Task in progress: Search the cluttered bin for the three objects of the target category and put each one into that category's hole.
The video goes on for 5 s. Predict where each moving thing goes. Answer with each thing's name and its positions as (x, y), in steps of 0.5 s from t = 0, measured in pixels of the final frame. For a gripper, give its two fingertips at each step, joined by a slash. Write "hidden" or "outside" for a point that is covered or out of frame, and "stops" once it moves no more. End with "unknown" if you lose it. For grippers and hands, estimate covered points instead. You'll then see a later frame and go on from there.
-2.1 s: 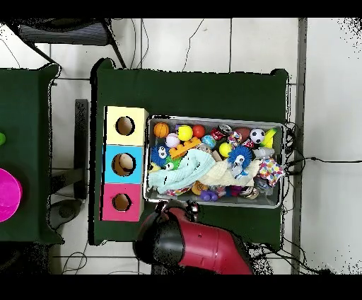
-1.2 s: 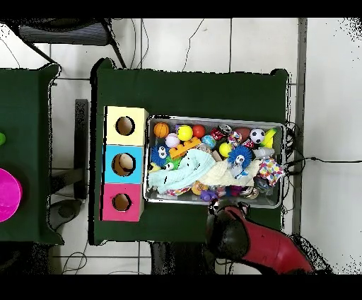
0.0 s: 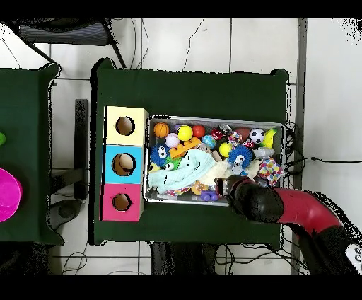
gripper: (219, 178)/(230, 176) (218, 167)/(227, 162) (228, 157)/(237, 150) (235, 156)/(245, 150) (233, 169)/(241, 162) (229, 173)/(237, 167) (231, 172)/(239, 165) (233, 172)/(238, 168) (241, 175)/(246, 170) (239, 186)/(245, 181) (209, 188)/(214, 185)

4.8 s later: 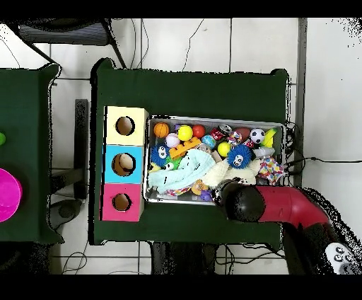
small blue and grey toy shark: hidden hidden hidden hidden (140, 196) (137, 195) (133, 191) (126, 181) (124, 175) (125, 172) (125, 168)
gripper: (221, 187)/(225, 185) (189, 190)/(195, 188) (166, 190)/(172, 188) (144, 194)/(150, 192) (137, 195)/(142, 195) (135, 195)/(140, 195) (131, 191)/(136, 191) (121, 180)/(126, 180) (120, 174)/(125, 174) (122, 171)/(127, 171) (124, 166)/(128, 166)

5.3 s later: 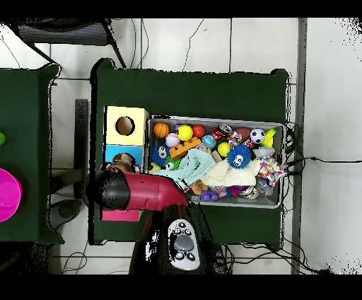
gripper: (123, 162)/(127, 163) (122, 159)/(128, 160) (117, 161)/(129, 161) (116, 162)/(128, 162) (109, 163)/(121, 163) (106, 163)/(119, 163) (108, 163)/(121, 163) (120, 156)/(133, 157) (137, 154)/(150, 154) (163, 153)/(176, 155) (189, 161)/(201, 163)

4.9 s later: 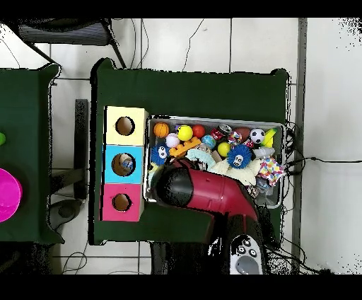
cream knitted cloth: (230, 174) (230, 174) (230, 174) (229, 174) (229, 175) (227, 175) (225, 175) (221, 172) (213, 174) (212, 179) (223, 178)
purple toy block: hidden hidden hidden (208, 195) (202, 196) (199, 196) (195, 195) (195, 195) hidden hidden (195, 195)
gripper: (184, 159)/(196, 160) (204, 167)/(216, 169) (227, 172)/(239, 175) (235, 176)/(246, 179) (227, 180)/(237, 182) (228, 180)/(228, 180) (224, 180)/(224, 180) (221, 179)/(221, 179) (218, 177)/(218, 177) (215, 189)/(215, 189) (225, 187)/(225, 187)

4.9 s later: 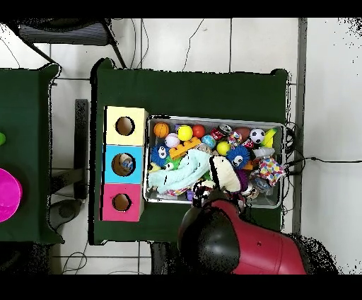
cream knitted cloth: (221, 178) (231, 177) (218, 170) (198, 163) (189, 152) (186, 142) stops
gripper: (223, 186)/(223, 186) (232, 184)/(232, 184) (221, 179)/(221, 179) (196, 171)/(196, 171) (190, 158)/(190, 158) (194, 148)/(207, 150) (200, 148)/(213, 151) (217, 153)/(229, 157) (248, 169)/(260, 174) (252, 180)/(263, 184) (244, 178)/(254, 182)

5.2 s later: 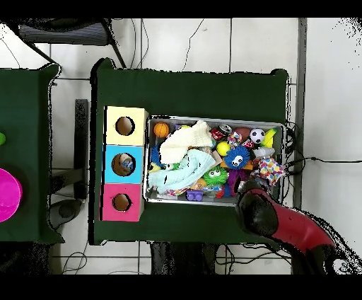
gripper: (243, 176)/(253, 179) (250, 165)/(261, 168) (260, 159)/(271, 162) (263, 154)/(273, 158) (263, 153)/(273, 156) (261, 148)/(272, 151) (260, 151)/(271, 153) (261, 154)/(272, 157) (262, 155)/(273, 158) stops

